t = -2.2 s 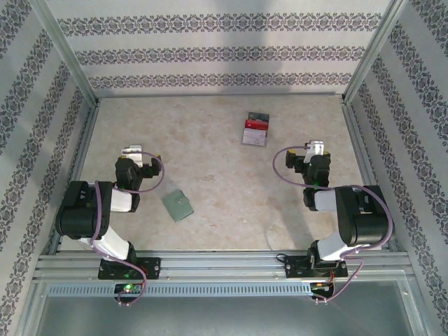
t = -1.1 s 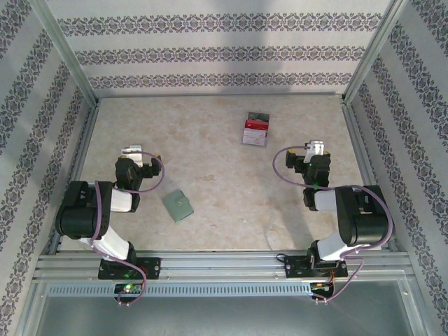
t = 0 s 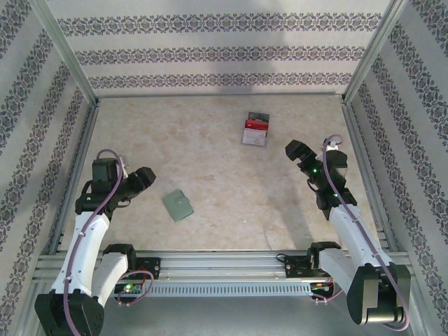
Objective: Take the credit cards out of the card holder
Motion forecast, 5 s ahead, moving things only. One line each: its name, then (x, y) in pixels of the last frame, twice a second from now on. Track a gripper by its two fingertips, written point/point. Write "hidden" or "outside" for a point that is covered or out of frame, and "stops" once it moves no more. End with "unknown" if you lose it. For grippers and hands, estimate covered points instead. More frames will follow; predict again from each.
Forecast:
green card holder: (178, 206) (178, 206) (178, 206) (178, 206) (182, 202) (196, 190) (219, 178) (229, 184) stops
robot's left gripper: (141, 184)/(153, 175) (164, 214)/(172, 207) (167, 211)/(174, 204) (168, 211)/(175, 205) (172, 208)/(174, 207) (182, 191)/(182, 191) (215, 171)/(215, 171) (222, 186)/(222, 186) (214, 177)/(219, 175) (221, 177)/(221, 177) (223, 178)/(223, 178)
robot's right gripper: (290, 143)/(304, 156) (288, 145)/(301, 158) (288, 145)/(300, 159) (288, 145)/(300, 159) (288, 145)/(300, 159) (287, 145)/(300, 159) (281, 144)/(294, 156) (278, 148)/(290, 158) (258, 157)/(270, 163) (233, 172)/(243, 173) (227, 183)/(234, 183)

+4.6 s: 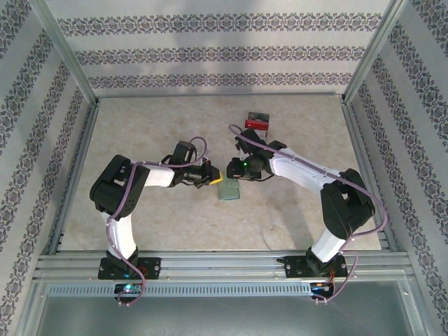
robot's right gripper: (231, 176)/(239, 177) (227, 183)/(234, 183) (226, 183)/(232, 183) (225, 184)/(232, 183) (226, 184)/(232, 183) (225, 184)/(231, 183) (226, 185)/(232, 184) (228, 185)/(232, 184) (230, 183)/(230, 183) (240, 181)/(240, 181) (224, 184)/(232, 182)

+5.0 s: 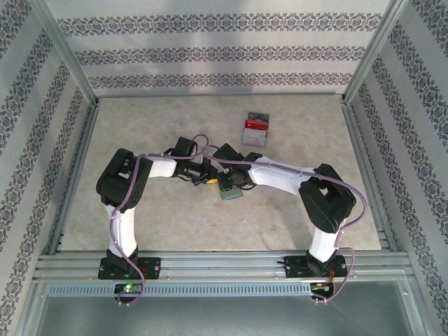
robot's left gripper: (220, 179)/(220, 179) (220, 179)/(220, 179) (220, 178)/(220, 178) (220, 171)/(221, 170) (230, 180)/(230, 179) (229, 181)/(229, 180) (229, 180)/(229, 180) (219, 171)/(227, 169) (221, 177)/(240, 180) stops
robot's right gripper: (224, 184)/(232, 182) (228, 187)/(235, 184) (232, 183)/(232, 183) (236, 181)/(236, 181) (234, 181)/(234, 181) (244, 180)/(244, 180) (251, 182)/(251, 182) (256, 185)/(256, 185) stops

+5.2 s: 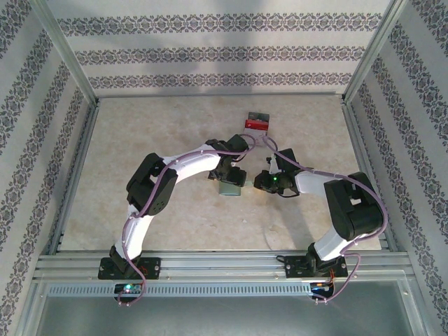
green card holder: (230, 182) (230, 182) (230, 182) (230, 182) (230, 182) (230, 182) (228, 181) (225, 180) (220, 179) stops
robot's left gripper: (220, 179)/(238, 184) (219, 179)/(238, 184) (219, 179)/(238, 183) (219, 180)/(238, 183) (219, 179)/(237, 183) (219, 179)/(238, 183) (218, 179)/(238, 183) (205, 174)/(225, 177) (187, 175)/(207, 177) (179, 176)/(200, 176) (203, 161)/(213, 161)
robot's right gripper: (255, 185)/(258, 186) (254, 178)/(254, 178) (249, 177)/(249, 177) (246, 175)/(246, 175) (246, 179)/(246, 179) (249, 184)/(249, 184) stops

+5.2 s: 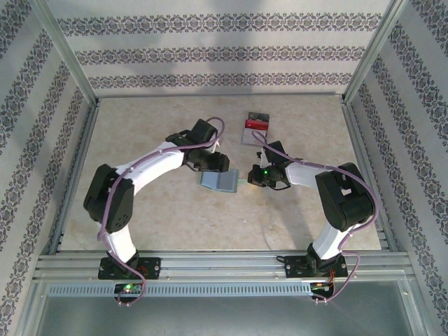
robot's left gripper: (215, 168)/(226, 168) (217, 176)/(233, 179) (215, 178)/(233, 182) (216, 178)/(235, 184) (213, 177)/(232, 183) (207, 169)/(227, 176) (198, 167)/(218, 174) (192, 167)/(212, 173) (203, 172)/(220, 176) (204, 174)/(222, 179) (209, 177)/(226, 181)

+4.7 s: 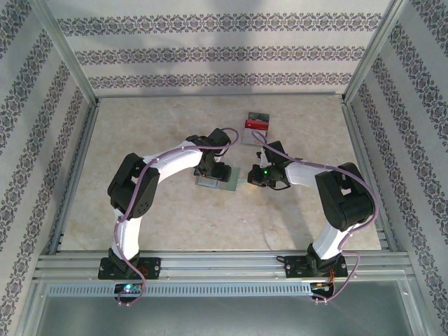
robot's left gripper: (206, 175)/(224, 179) (214, 178)/(231, 181) (223, 178)/(239, 181) (234, 177)/(249, 179) (222, 159)/(236, 159) (204, 168)/(215, 165) (203, 173)/(212, 171) (202, 174)/(209, 172) (201, 174)/(209, 172) (207, 172)/(210, 171) (207, 173)/(209, 172)
robot's right gripper: (250, 181)/(250, 181) (250, 181)/(250, 181) (250, 181)/(250, 181) (250, 181)/(250, 181) (250, 181)/(250, 181) (252, 180)/(254, 181) (232, 166)/(232, 166) (223, 174)/(223, 174) (231, 182)/(231, 182) stops

